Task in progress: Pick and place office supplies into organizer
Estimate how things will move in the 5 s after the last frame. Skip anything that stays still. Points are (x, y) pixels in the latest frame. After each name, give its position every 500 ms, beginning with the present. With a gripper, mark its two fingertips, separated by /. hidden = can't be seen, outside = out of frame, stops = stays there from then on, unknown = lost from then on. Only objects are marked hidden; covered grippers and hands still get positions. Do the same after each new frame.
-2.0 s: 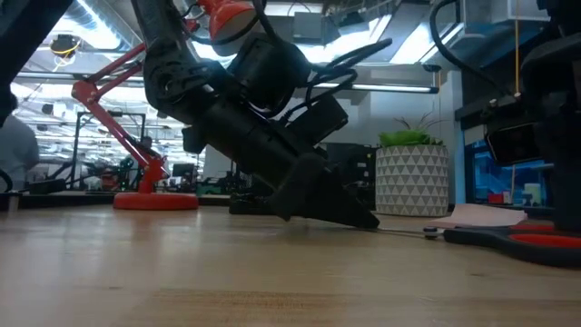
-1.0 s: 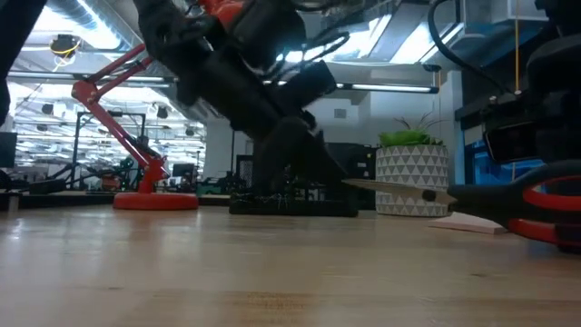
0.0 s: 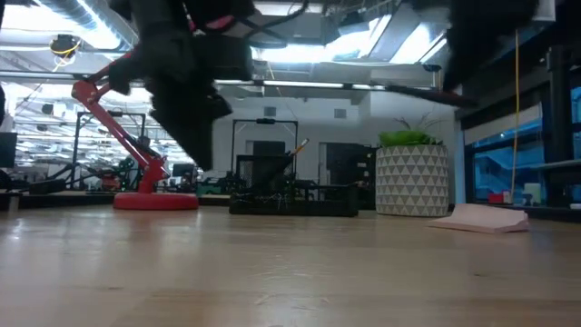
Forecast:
red and black scissors: (421, 93) (358, 80) (315, 96) (295, 123) (290, 135) (284, 147) (280, 154) (278, 156) (276, 157) stops
robot's left gripper: (210, 170)/(210, 170) (154, 183)/(153, 183) (129, 201)/(129, 201) (113, 202)/(113, 202) (125, 200)/(125, 200) (130, 199)/(129, 199) stops
robot's right gripper: (445, 112)/(445, 112) (365, 58)/(365, 56) (330, 86)/(329, 85) (307, 108)/(306, 106) (297, 122)/(296, 120) (296, 126)/(295, 124) (297, 128)/(293, 122) (297, 128)/(293, 121) (297, 127)/(290, 115) (300, 128)/(288, 107) (298, 83)/(298, 58)

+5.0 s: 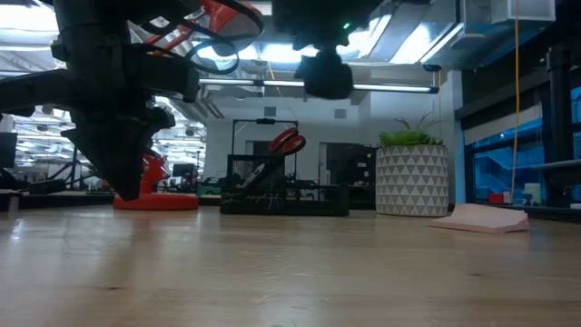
pink sticky note pad: (480, 219) (480, 219) (480, 219) (480, 219) (480, 219) (480, 219) (474, 220) (443, 223) (404, 223) (380, 223) (379, 223)
robot's left gripper: (133, 198)/(132, 198) (146, 122)/(146, 122) (143, 7)/(142, 6) (133, 41)/(132, 41) (136, 43)/(135, 42) (136, 43)/(135, 42) (136, 43)/(135, 43) (137, 55)/(137, 55) (179, 89)/(170, 94) (243, 131)/(230, 146) (294, 171)/(282, 185)
robot's right gripper: (298, 83)/(298, 58) (334, 138)/(329, 119) (399, 135)/(392, 133) (443, 116)/(447, 127) (471, 169)/(483, 178) (480, 194)/(485, 196) (486, 225)/(487, 225) (449, 245)/(450, 245) (410, 251)/(410, 251) stops

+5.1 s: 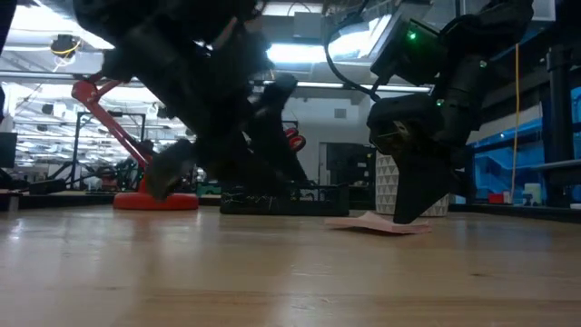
pink sticky note pad: (379, 223) (378, 223) (376, 223) (374, 219) (373, 215) (372, 212) (361, 188) (349, 143) (328, 127) (317, 138) (324, 130)
robot's left gripper: (301, 179)/(288, 194) (322, 208)/(311, 223) (337, 210)/(327, 226) (340, 205)/(332, 220) (340, 205)/(335, 216) (337, 210)/(336, 212) (320, 208)/(320, 209) (317, 140)/(317, 140) (297, 125)/(297, 125) (289, 134)/(289, 134) (301, 124)/(300, 124)
robot's right gripper: (405, 249)/(405, 249) (405, 249)/(405, 249) (399, 247)/(399, 247) (396, 245)/(396, 245) (395, 244)/(395, 245) (385, 237)/(387, 238) (375, 197)/(379, 205) (351, 137)/(355, 143) (338, 111)/(342, 108) (339, 107)/(340, 106) (337, 122)/(338, 120)

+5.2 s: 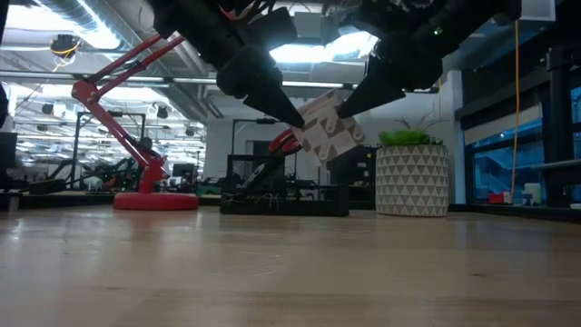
pink sticky note pad: (327, 127) (329, 125) (330, 126) (332, 133) (332, 143) (323, 166) (312, 178) (314, 183) (314, 185) (316, 192) (320, 200)
robot's left gripper: (300, 123)/(300, 124) (303, 121)/(303, 121) (298, 120)/(297, 121) (238, 104)/(235, 100) (214, 78)/(212, 71) (198, 79)/(194, 71) (189, 99)/(186, 92) stops
robot's right gripper: (338, 123)/(339, 121) (339, 123)/(339, 123) (339, 123)/(339, 123) (342, 127)/(342, 127) (341, 139)/(342, 138) (328, 163)/(328, 162) (316, 173)/(316, 173) (321, 176)/(321, 175) (315, 179)/(315, 178) (315, 182)/(315, 181) (319, 198)/(319, 197)

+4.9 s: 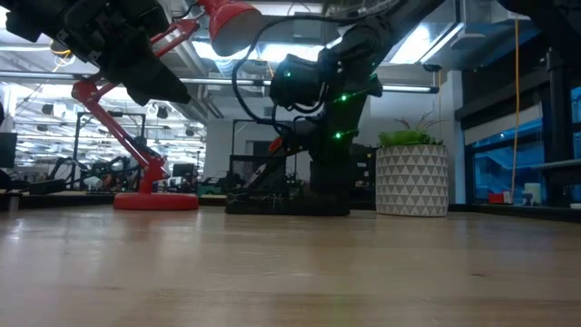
robot's left gripper: (189, 99)/(185, 92) (188, 98)/(184, 91) (188, 99)/(184, 91) (188, 98)/(184, 91) (186, 81)/(181, 73) (156, 25)/(147, 14) (140, 31)/(131, 21) (129, 20)/(117, 9) (130, 25)/(115, 14) (135, 36)/(121, 27) (156, 59)/(149, 53)
robot's right gripper: (318, 196)/(318, 195) (318, 201)/(318, 196) (323, 197)/(323, 189) (327, 186)/(327, 181) (341, 141)/(339, 139) (397, 96)/(394, 100) (431, 73)/(426, 79) (456, 84)/(448, 91) (465, 84)/(456, 90) (466, 96)/(458, 102) (453, 96)/(449, 99)

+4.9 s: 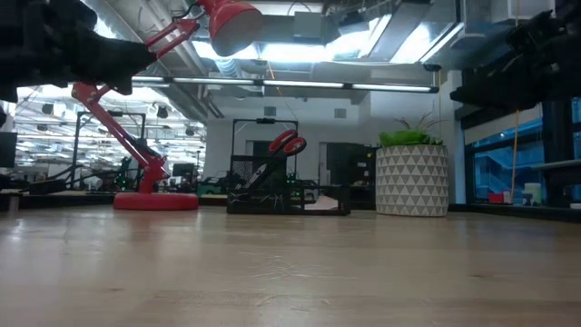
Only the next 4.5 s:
robot's left gripper: (154, 56)/(147, 49) (161, 68)/(156, 62) stops
robot's right gripper: (458, 102)/(452, 105) (445, 96)/(444, 98) (443, 97)/(444, 99) (440, 116)/(441, 117) stops

